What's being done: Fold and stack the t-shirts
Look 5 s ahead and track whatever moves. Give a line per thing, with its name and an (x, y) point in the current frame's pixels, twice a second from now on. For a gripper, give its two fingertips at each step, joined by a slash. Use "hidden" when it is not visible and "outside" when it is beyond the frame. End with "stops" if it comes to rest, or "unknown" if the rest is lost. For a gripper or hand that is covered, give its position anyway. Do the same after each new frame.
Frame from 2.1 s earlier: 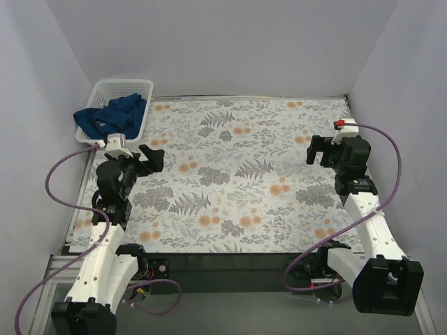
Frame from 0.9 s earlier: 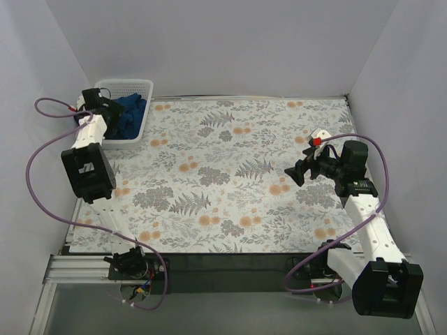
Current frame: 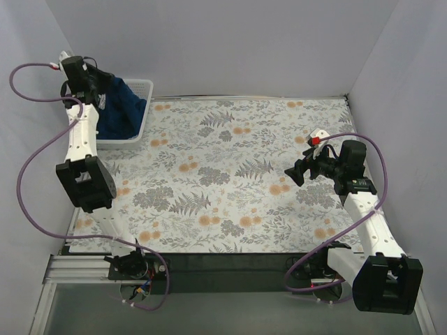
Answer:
blue Mickey t-shirt: (119, 112) (163, 98) (205, 116) (229, 170) (230, 174) (249, 165) (263, 175) (264, 180) (265, 179) (265, 184) (263, 199)
robot's left gripper: (112, 77)/(114, 74) (152, 9)/(154, 7) (186, 33)/(187, 33) (241, 107)/(242, 106) (243, 121)/(245, 120) (228, 129)/(238, 129) (216, 155)/(230, 165) (231, 170)/(242, 189) (254, 174)/(261, 184) (264, 176)/(265, 178) (252, 109)/(253, 112)
robot's right gripper: (285, 169)/(302, 153) (287, 169)/(305, 153) (285, 175)/(300, 153) (273, 167)/(278, 139) (252, 153)/(257, 143) (292, 107)/(293, 106) (293, 124)/(294, 122) (300, 136)/(301, 134) (297, 139)/(297, 137) (303, 117)/(304, 116) (320, 71)/(321, 70)

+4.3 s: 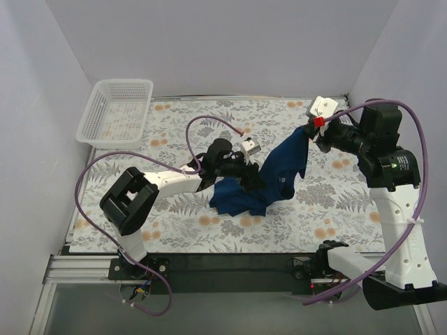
blue Mickey t-shirt: (266, 178) (264, 193) (262, 207) (260, 216) (259, 216) (261, 215) (267, 208) (268, 172) (240, 134) (200, 141) (228, 187)
robot's left gripper: (260, 176)/(266, 186) (266, 132)/(267, 134) (260, 174)/(261, 176) (243, 212)/(255, 225) (219, 216)/(235, 227) (227, 233)/(240, 247) (245, 244)/(248, 247) (259, 196)/(261, 198) (226, 123)/(230, 125) (170, 66)/(174, 68) (274, 217)/(276, 219)
robot's right gripper: (298, 128)/(299, 126) (310, 79)/(312, 78) (311, 142)/(312, 141) (315, 190)/(316, 189) (314, 181)/(315, 180) (313, 173)/(314, 172) (311, 173)/(312, 172) (323, 139)/(324, 138) (328, 91)/(329, 90) (263, 51)/(264, 50) (282, 129)/(286, 124)

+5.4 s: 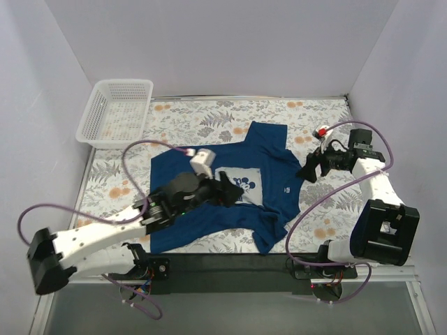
blue Mickey t-shirt: (228, 187) (228, 187) (228, 187) (234, 190) (239, 193) (243, 195) (243, 194) (245, 194) (249, 195) stops
robot's left gripper: (228, 186)/(245, 191) (190, 212)/(204, 205) (184, 232)/(202, 223) (184, 231)/(203, 222) (177, 199)/(200, 190) (162, 165)/(178, 155) (175, 162)/(178, 161) (178, 154)/(180, 153) (174, 180)/(187, 175) (178, 168)/(190, 164) (190, 169)/(192, 168)
robot's right gripper: (295, 174)/(305, 162) (288, 230)/(286, 211) (279, 223)/(280, 219) (317, 228)/(316, 218) (304, 178)/(315, 166) (291, 139)/(303, 137) (287, 147)/(292, 147) (300, 143)/(300, 143) (302, 153)/(303, 152) (306, 149)/(310, 148) (306, 148)/(310, 148)

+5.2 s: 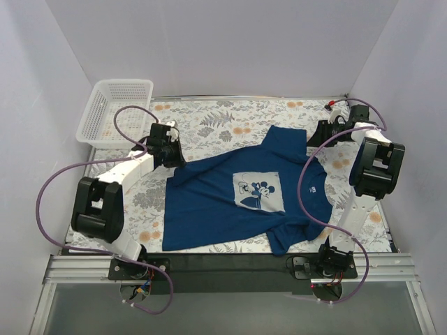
blue Mickey t-shirt: (249, 195) (247, 193) (245, 191) (240, 181) (237, 172) (239, 166) (239, 165) (237, 164) (244, 153) (262, 125) (262, 133)
robot's left gripper: (184, 163)/(186, 163) (181, 151)/(183, 151) (178, 147)/(180, 147) (179, 140)/(181, 140) (178, 126)/(180, 125) (178, 123)/(180, 123) (179, 121)/(181, 121) (177, 108)/(179, 107) (175, 113)/(177, 112) (149, 67)/(152, 68) (113, 62)/(116, 64)
robot's right gripper: (306, 144)/(312, 144) (303, 129)/(311, 128) (300, 129)/(305, 129) (303, 127)/(304, 127) (302, 107)/(303, 107) (305, 83)/(306, 83) (304, 81)/(304, 81) (298, 90)/(298, 90) (299, 91)/(300, 91) (352, 23)/(354, 22) outside

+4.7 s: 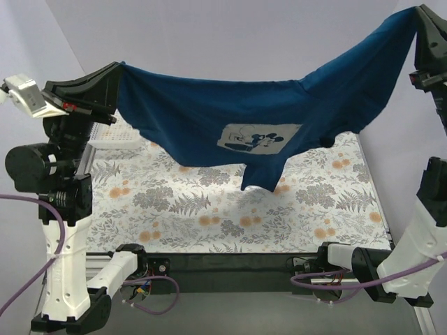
blue Mickey t-shirt: (269, 114) (257, 146) (244, 165) (238, 146) (259, 122) (255, 144) (226, 193) (225, 181) (228, 177) stops
robot's left gripper: (117, 60)/(121, 62) (133, 70)/(136, 70) (166, 122)/(169, 121) (162, 110)/(165, 110) (111, 84)/(114, 85) (99, 82)/(103, 82) (162, 125)/(165, 124) (174, 116)/(176, 116) (175, 113)/(177, 113) (178, 107)/(180, 107) (179, 107)/(182, 108)
robot's right gripper: (418, 2)/outside (381, 2)/(384, 0) (301, 74)/(302, 73) (301, 72)/(303, 71) (413, 6)/(417, 4) (407, 18)/(411, 16) (307, 104)/(308, 103) (304, 112)/(305, 111) (310, 101)/(311, 100) (312, 100)/(313, 100) (301, 103)/(302, 102)

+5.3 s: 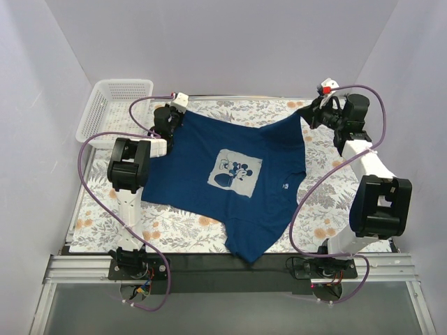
blue Mickey t-shirt: (226, 174) (225, 177) (224, 177) (223, 179) (223, 180) (223, 181) (223, 181) (223, 182) stops
robot's left gripper: (178, 108)/(181, 109) (176, 114)/(178, 115) (175, 111)/(177, 112) (172, 112)/(175, 113) (172, 115)/(174, 116) (172, 116)/(174, 117) (171, 118)/(174, 119) (171, 118)/(173, 119) (171, 118)/(173, 119) (171, 118)/(173, 119) (167, 121)/(172, 124)
robot's right gripper: (297, 110)/(298, 110) (295, 120)/(296, 120) (292, 130)/(293, 130) (293, 137)/(294, 136) (293, 143)/(294, 142) (294, 144)/(295, 143) (293, 149)/(294, 148) (292, 152)/(292, 151) (291, 155)/(292, 154) (291, 157)/(291, 156) (289, 162)/(290, 161)

